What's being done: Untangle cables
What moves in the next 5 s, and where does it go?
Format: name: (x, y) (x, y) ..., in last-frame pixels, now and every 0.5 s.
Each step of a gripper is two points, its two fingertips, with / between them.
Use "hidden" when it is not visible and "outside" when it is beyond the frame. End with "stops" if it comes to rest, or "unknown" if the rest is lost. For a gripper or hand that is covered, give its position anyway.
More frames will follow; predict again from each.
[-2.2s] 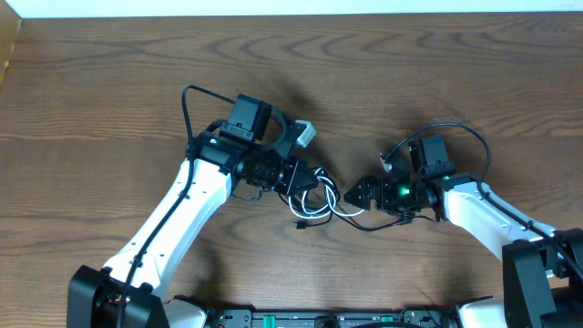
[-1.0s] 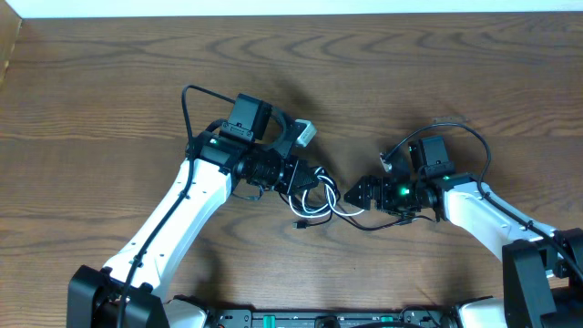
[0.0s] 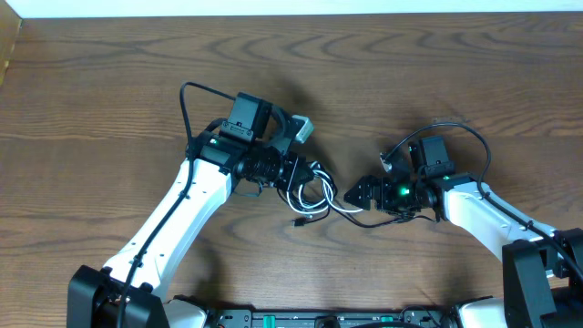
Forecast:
white cable: (316, 192) (311, 177) (304, 177) (303, 178) (303, 179) (302, 178) (302, 178) (302, 178) (302, 178) (302, 178) (316, 186)
black cable: (322, 199) (317, 184) (311, 182) (310, 182) (310, 183) (309, 181) (309, 181) (309, 181) (309, 181) (309, 181) (325, 191)
robot's left gripper: (311, 173)/(312, 174) (301, 150)/(302, 150) (295, 152)/(297, 153) (295, 153)/(297, 153) (295, 154)/(296, 155) (293, 153)/(295, 154) (293, 153)/(294, 154) (293, 154)/(294, 155) (292, 154)/(294, 155) (293, 154)/(294, 155) (309, 165)/(310, 166)
robot's right gripper: (347, 197)/(376, 205) (347, 197)/(376, 205) (347, 197)/(376, 205) (347, 197)/(376, 205) (347, 197)/(376, 205) (344, 177)/(372, 185) (324, 149)/(326, 149) (317, 147)/(324, 145) (312, 160)/(325, 154) (314, 163)/(325, 156) (329, 165)/(340, 162)

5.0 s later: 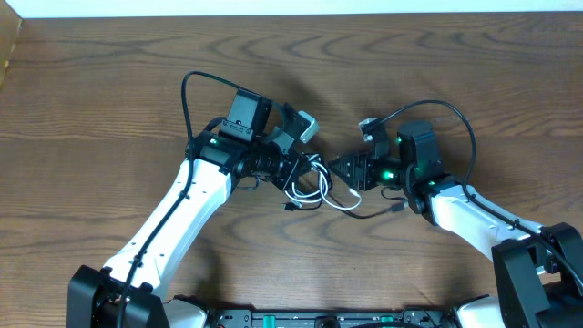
white cable: (316, 186) (309, 200) (307, 200) (300, 206) (299, 200) (313, 184) (314, 185) (315, 186) (317, 188) (319, 191) (321, 193)
black cable: (325, 191) (317, 213) (315, 213) (310, 218) (308, 210) (321, 196) (321, 195) (321, 194) (322, 195) (324, 199) (325, 202)
robot's left gripper: (309, 165)/(310, 166) (319, 168)/(321, 168) (314, 165)/(315, 165) (306, 171)/(308, 171) (306, 168)/(307, 168) (318, 170)/(319, 170) (321, 166)/(322, 166) (318, 170)/(320, 170) (318, 165)/(319, 165) (335, 170)/(336, 169) (322, 168)/(337, 160)
robot's right gripper: (329, 165)/(340, 162) (323, 182)/(331, 177) (322, 187)/(329, 181) (318, 192)/(326, 184) (315, 194)/(325, 185) (331, 189)/(335, 188) (346, 185)/(352, 185) (333, 182)/(348, 177) (322, 186)/(328, 176) (313, 191)/(317, 179) (313, 182)/(313, 182)

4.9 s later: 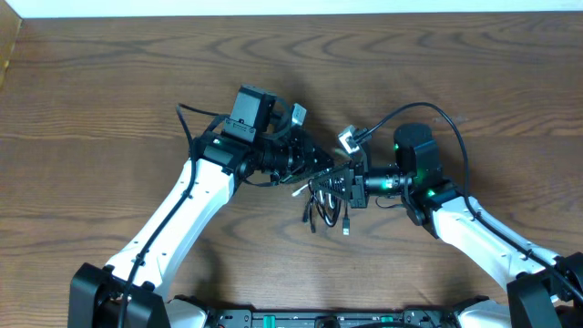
white cable: (321, 193) (321, 188) (321, 185) (322, 183) (330, 181) (335, 172) (343, 177) (329, 184) (325, 184) (321, 185) (319, 186)
black cable: (325, 202) (326, 201) (326, 199) (328, 197) (329, 192) (338, 186) (343, 189) (328, 187) (323, 190) (317, 193) (314, 195)
robot's left gripper: (328, 166)/(335, 162) (296, 181)/(315, 171) (294, 189)/(314, 181) (318, 206)/(329, 203) (318, 202)/(319, 202) (309, 196)/(310, 196) (305, 197)/(306, 197) (262, 207)/(264, 207) (252, 192)/(254, 192) (273, 193)/(276, 192) (278, 205)/(296, 202)
robot's right gripper: (314, 182)/(314, 182) (315, 179)/(315, 179) (317, 176)/(317, 176) (318, 173)/(318, 173) (324, 165)/(324, 165) (346, 161)/(346, 161) (365, 170)/(365, 170) (386, 164)/(386, 164) (422, 176)/(422, 176) (388, 174)/(405, 180) (362, 181)/(385, 186)

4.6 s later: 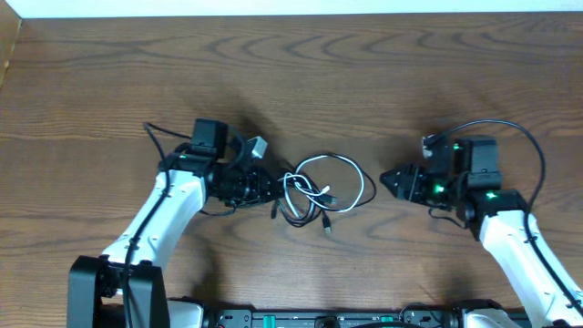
white cable: (321, 185) (319, 186) (317, 188) (315, 189) (316, 189) (316, 189) (325, 193) (331, 199) (334, 202) (335, 201) (337, 198)
black cable: (316, 194) (313, 195) (310, 197) (308, 198) (309, 198) (309, 198) (318, 201) (323, 205) stops
robot's left gripper: (278, 194)/(283, 193) (273, 205)/(292, 202) (274, 179)/(291, 177) (263, 195)/(274, 194) (267, 197)/(276, 197) (270, 196)/(277, 196) (289, 201)/(290, 201) (302, 194)/(303, 195) stops
robot's right gripper: (382, 177)/(400, 182) (360, 178)/(381, 183) (352, 175)/(364, 174) (345, 179)/(357, 177) (328, 184)/(339, 182) (322, 187)/(333, 185) (320, 187)/(331, 189) (322, 188)/(332, 194) (315, 193)/(325, 202) (310, 189)/(318, 199) (309, 186)/(316, 196)

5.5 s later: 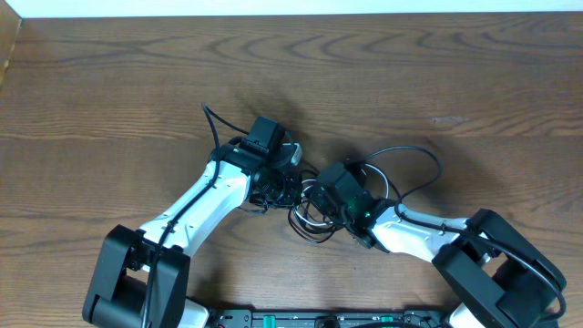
white cable: (339, 195) (331, 197) (330, 196) (330, 194) (329, 195) (328, 195) (328, 196) (328, 196) (328, 191) (338, 185) (333, 183)
black cable: (328, 205) (323, 204) (325, 202) (326, 200) (326, 200) (326, 200) (326, 200) (325, 200) (326, 195) (337, 187) (332, 183)
robot's right gripper: (311, 190)/(311, 190) (299, 186)/(299, 186) (326, 176)/(326, 176) (361, 172)/(361, 172) (360, 159)/(383, 175) (341, 175)/(355, 171) (330, 186)/(342, 181) (331, 187)/(336, 184) (342, 177)/(342, 177) (369, 171)/(369, 171) (372, 170)/(372, 170)

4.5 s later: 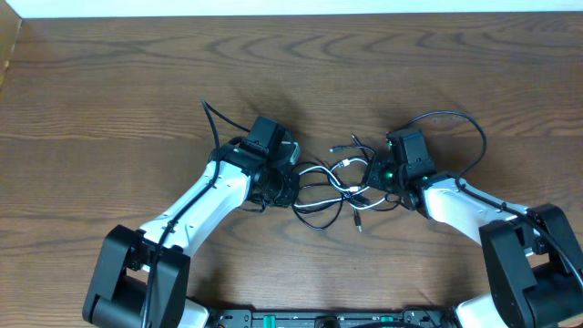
black cable: (337, 187) (332, 183) (327, 180) (322, 174) stops
robot's left gripper: (293, 197)/(294, 198) (307, 201)/(308, 201) (300, 189)/(301, 190) (234, 187)/(236, 187) (244, 192)/(260, 190) (296, 205)/(313, 204) (302, 208)/(322, 205) (303, 200)/(327, 196) (305, 192)/(328, 188) (307, 190)/(327, 188) (270, 189)/(289, 184)
robot's right gripper: (369, 171)/(369, 171) (372, 170)/(372, 170) (372, 171)/(372, 171) (372, 171)/(372, 171) (374, 170)/(375, 170) (371, 167)/(377, 170) (371, 166)/(378, 169) (370, 166)/(378, 170) (367, 164)/(378, 168) (346, 166)/(360, 167) (323, 182)/(341, 173)

